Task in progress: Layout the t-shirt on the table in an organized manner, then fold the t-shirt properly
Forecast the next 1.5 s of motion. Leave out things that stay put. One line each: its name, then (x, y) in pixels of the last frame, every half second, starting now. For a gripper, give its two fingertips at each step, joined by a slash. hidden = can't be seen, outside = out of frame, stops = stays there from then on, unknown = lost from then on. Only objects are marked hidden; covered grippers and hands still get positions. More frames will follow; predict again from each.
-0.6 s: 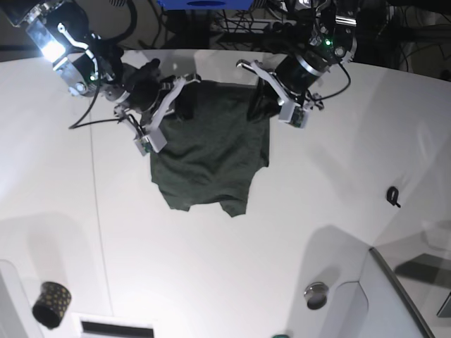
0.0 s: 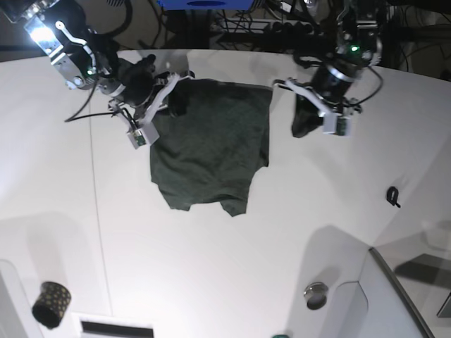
robot's left gripper: (296, 133)/(296, 133) (347, 61)/(346, 61) outside outside
robot's right gripper: (188, 110)/(187, 110) (115, 66)/(115, 66) outside outside

